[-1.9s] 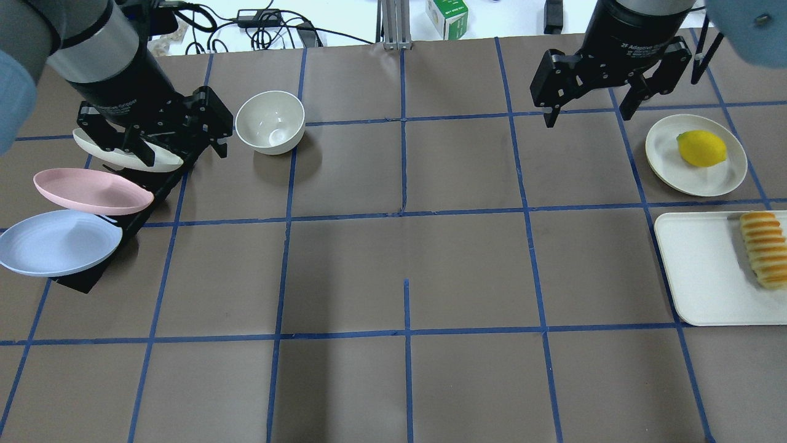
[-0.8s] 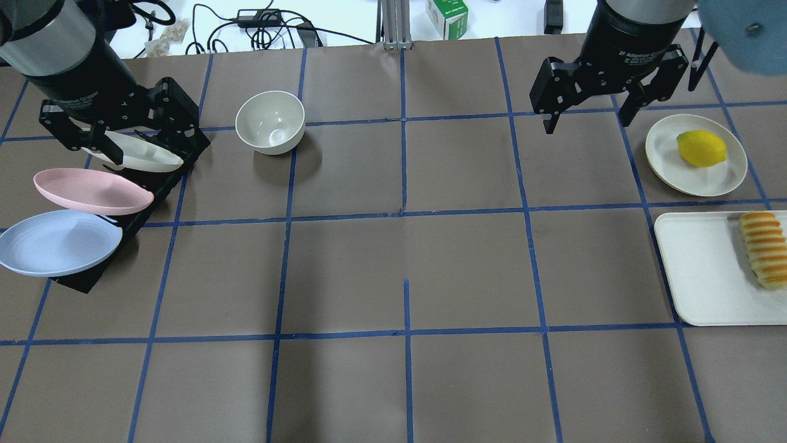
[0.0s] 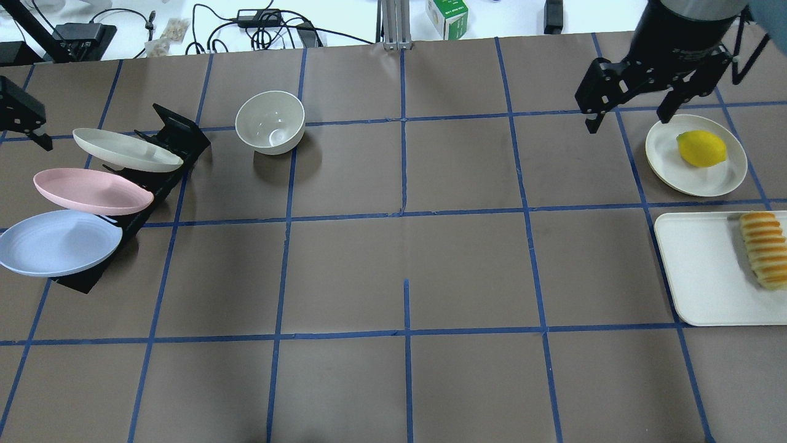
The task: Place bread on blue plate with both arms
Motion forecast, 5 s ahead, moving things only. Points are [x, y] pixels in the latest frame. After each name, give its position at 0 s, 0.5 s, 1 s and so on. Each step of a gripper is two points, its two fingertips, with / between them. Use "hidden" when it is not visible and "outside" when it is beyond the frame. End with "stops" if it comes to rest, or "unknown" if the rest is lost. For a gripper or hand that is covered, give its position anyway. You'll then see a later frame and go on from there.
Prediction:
blue plate: [59, 242] [59, 242] [59, 242] [59, 242] [59, 242] [59, 242] [58, 242] [53, 242] [45, 242] [33, 246] [53, 228]
ridged bread loaf: [765, 249] [765, 249] [765, 249] [765, 249] [765, 249] [765, 249] [767, 248] [775, 245] [773, 236] [747, 214] [688, 190]
robot's left gripper: outside/[47, 146] outside outside outside outside/[9, 230] outside/[24, 241] outside/[14, 252] outside outside outside outside
robot's right gripper: [590, 129]/[657, 120] [694, 160]/[752, 152] [756, 212]/outside [773, 221]/outside [772, 227]/outside [755, 245]/outside [750, 247]/outside [763, 249]/[780, 248] [776, 238]/[782, 237] [742, 212]/[748, 211] [683, 186]/[689, 185]

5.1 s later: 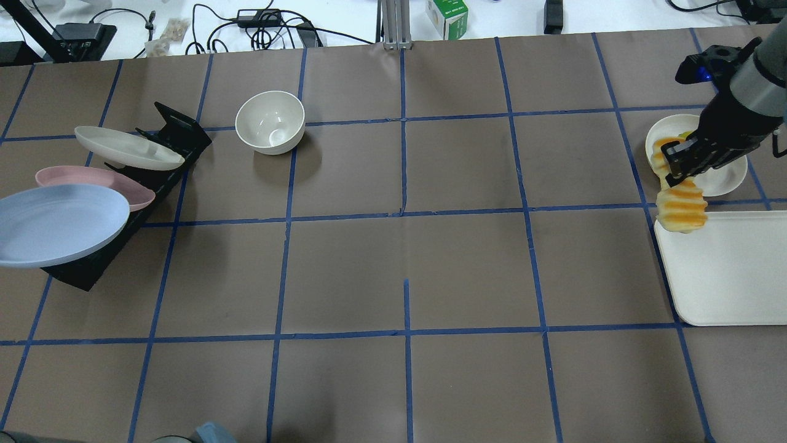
blue plate: [57, 225] [185, 156] [281, 133] [383, 170] [404, 188] [414, 198] stops
ridged bread loaf: [679, 186] [642, 181] [630, 182] [619, 185] [610, 189] [587, 192] [538, 190] [486, 191] [434, 192] [426, 195] [408, 199]
robot's left gripper: outside [127, 159]/[127, 159] [269, 148]/[269, 148] [338, 183]/[338, 183] [362, 202]/[362, 202] [371, 209]/[371, 209] [354, 206]/[374, 198] [288, 165]/[331, 153] [186, 139]/[241, 129] [149, 147]/[212, 135] [149, 165]/[212, 153]
robot's right gripper: [673, 183]/[679, 182] [633, 179]/[639, 178] [620, 180]/[626, 179] [611, 182]/[617, 181] [601, 186]/[607, 185] [581, 189]/[587, 188] [534, 185]/[540, 184] [466, 181]/[472, 180] [429, 186]/[434, 185] [420, 191]/[431, 189] [401, 186]/[440, 180]

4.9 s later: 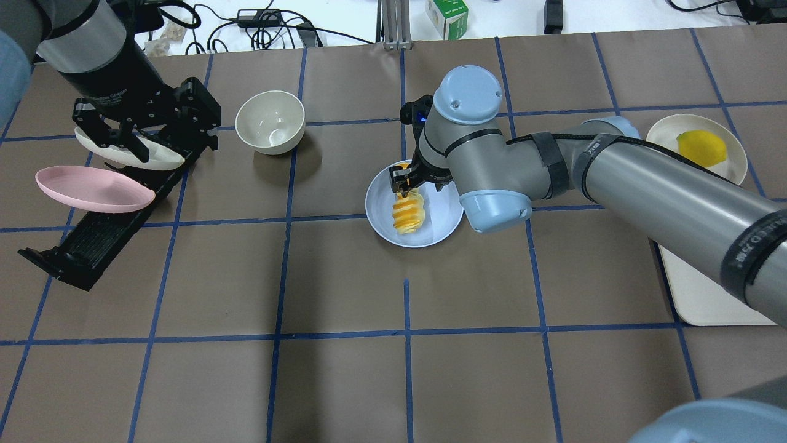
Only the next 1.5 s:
robot's right gripper: [402, 188]/[438, 182] [425, 166]/[473, 155] [513, 171]/[570, 161] [528, 139]/[590, 126]

